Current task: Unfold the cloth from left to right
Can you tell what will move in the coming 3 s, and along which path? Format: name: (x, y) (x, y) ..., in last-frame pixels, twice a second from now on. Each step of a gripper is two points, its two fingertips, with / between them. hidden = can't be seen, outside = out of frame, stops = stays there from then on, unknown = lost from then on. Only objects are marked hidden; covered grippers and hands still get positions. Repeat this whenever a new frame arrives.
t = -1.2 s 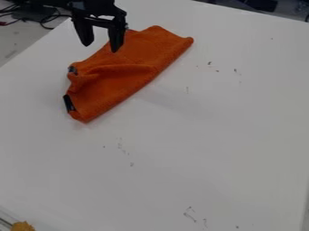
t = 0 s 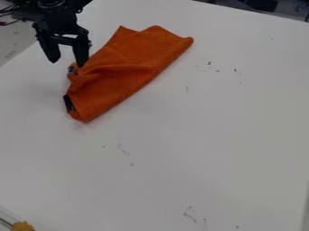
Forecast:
orange cloth: (124, 70) (124, 70) (123, 71) (121, 70) (121, 67) (123, 75) (125, 83)
black robot gripper: (54, 63)/(80, 68) (64, 71)/(81, 75) (70, 75)/(76, 77) (84, 56)/(89, 57) (108, 23)/(112, 23) (129, 57)/(133, 57) (151, 90)/(155, 91)

